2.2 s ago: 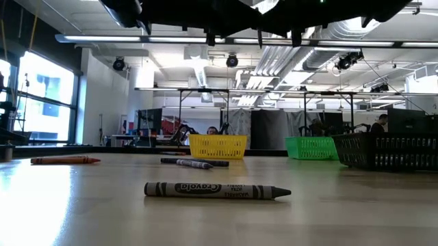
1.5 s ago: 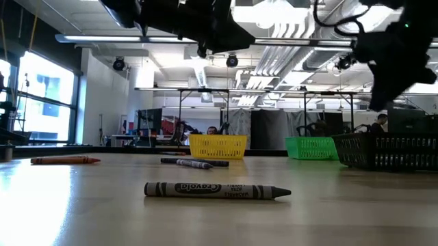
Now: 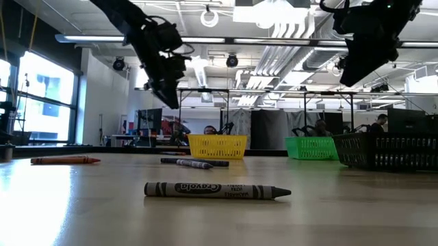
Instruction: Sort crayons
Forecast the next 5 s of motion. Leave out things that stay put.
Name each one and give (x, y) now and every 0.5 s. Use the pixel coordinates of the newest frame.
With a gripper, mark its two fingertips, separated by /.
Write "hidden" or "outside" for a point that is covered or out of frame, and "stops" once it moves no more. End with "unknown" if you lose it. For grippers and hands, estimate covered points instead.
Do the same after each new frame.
red crayon: (172, 153) (172, 153) (172, 153) (172, 153) (172, 153) (172, 153) (172, 153) (172, 152) (180, 137) (215, 86) (239, 66)
dark crayon: (171, 154) (171, 154) (171, 154) (171, 154) (171, 154) (171, 154) (160, 154) (152, 155) (147, 155) stops
robot's left gripper: (174, 107)/(177, 107) (173, 127)/(175, 127) (180, 136)/(180, 137) (179, 143)/(179, 144) (177, 149)/(177, 151) (177, 151)/(177, 152) (169, 152)/(169, 152) (168, 153)/(168, 153) (172, 136)/(172, 136) (216, 83)/(216, 83) (239, 67)/(239, 67)
robot's right gripper: (343, 85)/(348, 87) (340, 88)/(344, 89) (340, 88)/(344, 89) (339, 88)/(343, 88) (339, 88)/(343, 88) (339, 88)/(343, 88) (339, 88)/(343, 88) (339, 88)/(343, 88) (339, 88)/(343, 88) (323, 91)/(327, 89) (281, 71)/(283, 75)

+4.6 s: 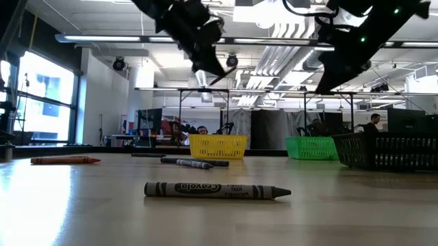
red crayon: (222, 76) (243, 64) (261, 46) (266, 40) (270, 35) (272, 31) (271, 32) (275, 43) (304, 85) hidden hidden
robot's left gripper: (224, 75)/(224, 75) (243, 63)/(243, 63) (262, 46)/(262, 46) (268, 38)/(268, 38) (272, 31)/(272, 31) (275, 26)/(275, 26) (274, 28)/(274, 28) (272, 31)/(272, 31) (260, 49)/(262, 48) (256, 55)/(258, 54) (201, 91)/(202, 92)
robot's right gripper: (317, 94)/(321, 92) (279, 60)/(280, 66) (277, 33)/(277, 40) (277, 26)/(278, 34) (278, 20)/(278, 27) (279, 14)/(279, 22) (262, 17)/(263, 25) (262, 24)/(262, 25) (289, 74)/(289, 74) (311, 117)/(313, 117) (298, 101)/(304, 102)

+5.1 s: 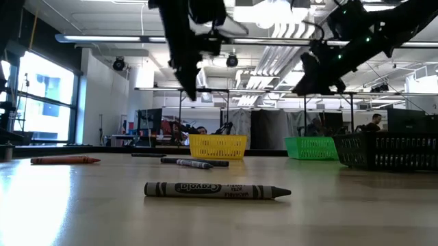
dark crayon: (149, 155) (149, 155) (149, 155) (149, 155) (149, 155) (149, 155) (149, 155) (150, 154) (158, 147) (170, 131) (182, 115)
robot's left gripper: (192, 99)/(193, 100) (159, 135)/(160, 136) (151, 138)/(152, 138) (151, 138)/(153, 138) (155, 136)/(158, 138) (143, 147)/(143, 148) (138, 158)/(137, 160) (133, 160)/(133, 160) (147, 146)/(147, 146) (150, 134)/(150, 134) (177, 114)/(177, 114)
robot's right gripper: (293, 93)/(297, 95) (284, 76)/(287, 79) (284, 76)/(287, 79) (285, 78)/(287, 81) (285, 79)/(288, 82) (285, 79)/(288, 82) (285, 79)/(288, 82) (286, 80)/(288, 83) (286, 80)/(288, 83) (287, 82)/(289, 85) (300, 99)/(304, 100)

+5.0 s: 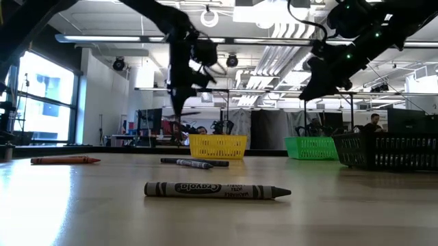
dark crayon: (182, 115) (200, 121) (218, 126) hidden hidden hidden hidden hidden hidden hidden hidden
red-orange crayon: (66, 161) (66, 161) (66, 161) (66, 161) (66, 161) (66, 161) (66, 161) (66, 161) (66, 161) (66, 161) (92, 147)
robot's left gripper: (177, 114)/(177, 114) (217, 109)/(217, 109) (211, 130)/(211, 130) (212, 132)/(213, 132) (214, 121)/(215, 121) (147, 111)/(146, 111) (109, 127)/(107, 126) (71, 131)/(69, 128) (80, 155)/(78, 154) (79, 155)/(76, 154) (63, 170)/(59, 171)
robot's right gripper: (300, 99)/(304, 100) (303, 102)/(308, 102) (305, 104)/(309, 104) (307, 106)/(311, 106) (307, 106)/(311, 106) (313, 116)/(317, 115) (310, 112)/(314, 112) (306, 108)/(310, 108) stops

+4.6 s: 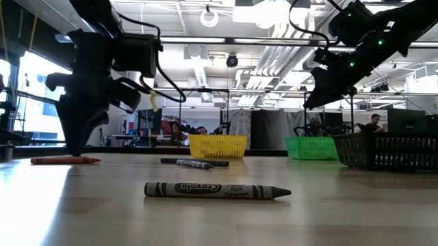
red-orange crayon: (66, 161) (99, 144) (133, 127) (195, 78) (247, 32) (256, 25) (258, 22) (258, 21) (259, 25) (260, 34) hidden
robot's left gripper: (77, 155)/(75, 154) (66, 170)/(63, 171) (99, 155)/(99, 155) (219, 69)/(219, 69) (246, 16)/(246, 16) (259, 17)/(259, 17) (260, 14)/(260, 14) (260, 14)/(260, 14) (259, 18)/(259, 18) (255, 24)/(257, 23) (251, 36)/(256, 34)
robot's right gripper: (305, 107)/(309, 108) (304, 107)/(308, 108) (304, 107)/(308, 107) (297, 98)/(301, 100) (275, 25)/(275, 32) (267, 35)/(268, 41) (264, 34)/(266, 40) (254, 29)/(256, 35) (242, 38)/(244, 41) (244, 42)/(244, 43) (304, 95)/(304, 95)

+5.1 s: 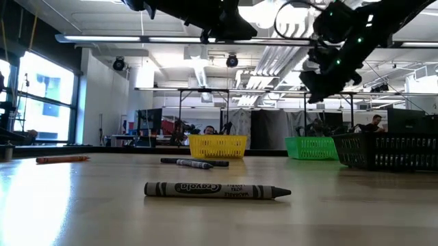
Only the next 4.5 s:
dark purple crayon: (185, 161) (185, 161) (185, 161) (185, 161) (185, 161) (185, 161) (185, 161) (185, 161) (182, 161) (205, 126)
robot's left gripper: (251, 36)/(256, 34) (251, 39)/(255, 36) (248, 47)/(252, 45) (225, 84)/(228, 83) (182, 115)/(183, 115) (177, 146)/(176, 148) (174, 157)/(173, 159) (167, 171)/(167, 171) (167, 165)/(167, 165) (194, 127)/(194, 127)
robot's right gripper: (311, 102)/(311, 102) (319, 132)/(320, 132) (315, 137)/(319, 136) (301, 118)/(306, 118) (284, 88)/(287, 90) stops

